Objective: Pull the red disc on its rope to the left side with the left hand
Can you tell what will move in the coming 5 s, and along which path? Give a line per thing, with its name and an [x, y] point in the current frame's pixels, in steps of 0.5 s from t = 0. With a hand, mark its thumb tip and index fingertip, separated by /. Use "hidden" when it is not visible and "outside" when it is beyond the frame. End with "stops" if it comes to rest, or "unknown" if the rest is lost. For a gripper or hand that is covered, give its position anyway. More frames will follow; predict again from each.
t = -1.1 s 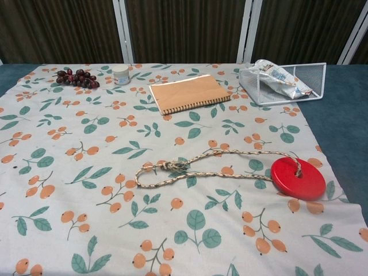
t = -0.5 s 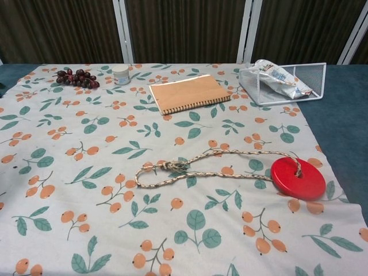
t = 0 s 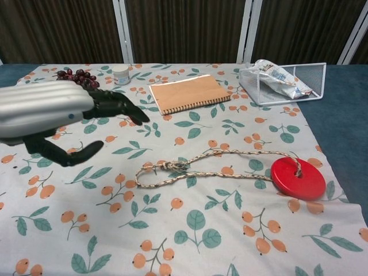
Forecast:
red disc: [298, 178] [298, 178] [298, 178] [298, 178] [298, 178] [298, 178] [292, 178] [280, 177] [173, 164] [57, 148] [16, 143]
braided rope loop: [206, 168] [206, 168] [206, 168] [205, 168] [204, 168] [204, 168] [189, 174] [176, 164] [93, 139] [24, 131] [14, 130]
five-fingered robot hand: [102, 143]/[141, 124] [129, 186]/[174, 167] [129, 186]/[170, 170] [121, 184]/[158, 174] [114, 186]/[148, 178] [110, 183]/[140, 180] [111, 179]/[120, 177] [103, 156]/[107, 156] outside outside outside

